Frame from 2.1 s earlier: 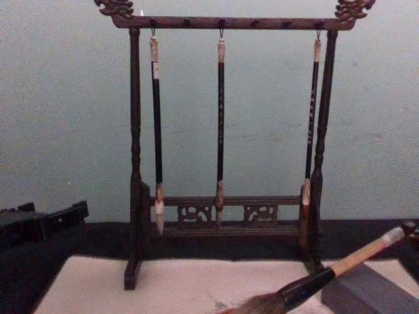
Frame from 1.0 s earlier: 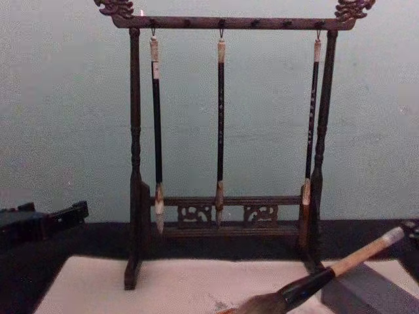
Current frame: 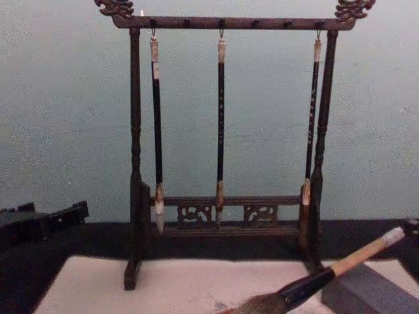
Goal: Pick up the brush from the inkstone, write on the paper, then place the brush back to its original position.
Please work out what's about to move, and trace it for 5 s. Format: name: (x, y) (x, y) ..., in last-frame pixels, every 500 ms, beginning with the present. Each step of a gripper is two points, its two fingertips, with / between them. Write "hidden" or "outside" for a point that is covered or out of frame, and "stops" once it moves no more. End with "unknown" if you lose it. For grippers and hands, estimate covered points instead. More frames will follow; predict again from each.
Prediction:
robot's right gripper: (410, 222)/outside (402, 218)/outside (405, 220)/outside (417, 216)/outside (418, 212)/outside (411, 217)/outside (405, 217)/outside (397, 222)/(416, 265) (385, 227)/(403, 270) (369, 224)/(388, 266) (364, 222)/(383, 264)

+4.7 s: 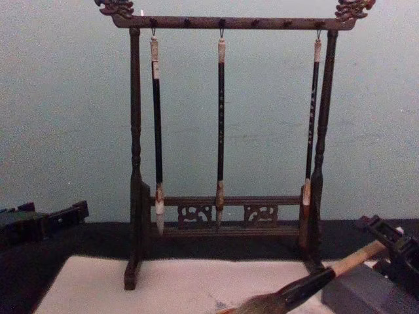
large calligraphy brush with wooden handle: (313, 282) (313, 282) (313, 282) (313, 282) (313, 282) (310, 275) (306, 263) (299, 246) (291, 229) (280, 221) (281, 214)
robot's right gripper: (363, 222)/(382, 263) (365, 225)/(382, 261) (370, 235)/(379, 252) (374, 239)/(378, 248) (374, 239)/(378, 248) (368, 226)/(373, 234) (353, 203)/(359, 210) (339, 180)/(345, 186) (319, 156)/(326, 162) (295, 138)/(303, 140) (280, 119)/(288, 121)

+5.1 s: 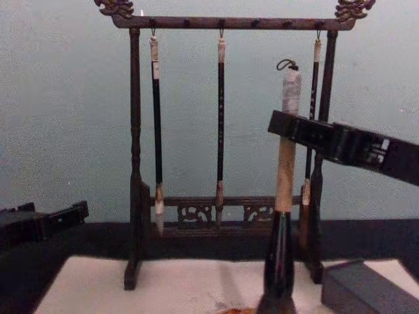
large calligraphy brush with wooden handle: (283, 213) (261, 209) (236, 231) (210, 252) (205, 268) (229, 274) (251, 283) (268, 281) (287, 276) (282, 268) (237, 255)
robot's right gripper: (279, 117)/(287, 118) (260, 107)/(269, 108) (216, 139)/(226, 139) (193, 156)/(204, 156) (203, 167)/(213, 166) (231, 181)/(241, 180) (255, 196)/(263, 195) (278, 195)/(286, 194) (299, 186)/(307, 185) (294, 159)/(302, 159) (238, 134)/(248, 135)

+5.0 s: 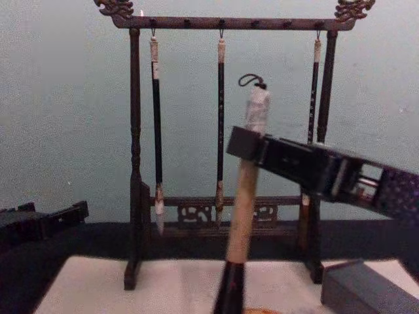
large calligraphy brush with wooden handle: (237, 255) (211, 276) (206, 285) (228, 293) (251, 297) (272, 295) (294, 293) (295, 271) (283, 237) (260, 215) (235, 206)
robot's right gripper: (238, 134)/(248, 135) (201, 152)/(211, 153) (207, 170)/(217, 170) (239, 190)/(248, 190) (269, 196)/(277, 196) (305, 193)/(313, 193) (327, 193)/(334, 193) (327, 170)/(334, 171) (284, 116)/(292, 119) (262, 100)/(270, 104) (251, 98)/(259, 102)

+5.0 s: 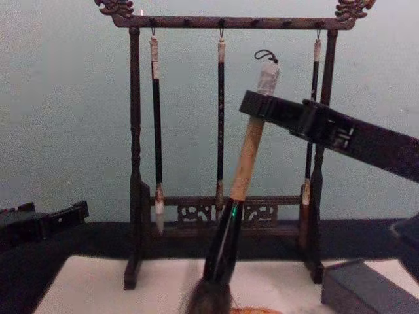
large calligraphy brush with wooden handle: (235, 206) (241, 203) (247, 202) (252, 201) (264, 209) (274, 215) (283, 221) (293, 228) (305, 237) (312, 246) (316, 253)
robot's right gripper: (251, 98)/(259, 102) (251, 99)/(259, 103) (254, 101)/(262, 105) (267, 108)/(274, 112) (277, 121)/(284, 125) (288, 136)/(296, 140) (300, 148)/(307, 152) (312, 157)/(319, 161) (327, 173)/(335, 177) (339, 187)/(347, 192) (344, 201)/(351, 206)

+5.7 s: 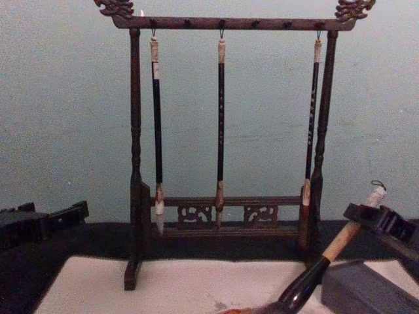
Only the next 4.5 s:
large calligraphy brush with wooden handle: (321, 263) (324, 264) (328, 267) (331, 271) (334, 276) (336, 277) (339, 278) (341, 278) (337, 283) (334, 285)
robot's right gripper: (354, 211)/(361, 217) (359, 211)/(366, 216) (365, 214)/(373, 220) (370, 222)/(378, 228) (375, 231)/(383, 237) (375, 233)/(384, 239) (364, 229)/(390, 247) (367, 218)/(406, 244) (361, 232)/(404, 253) (356, 244)/(402, 263)

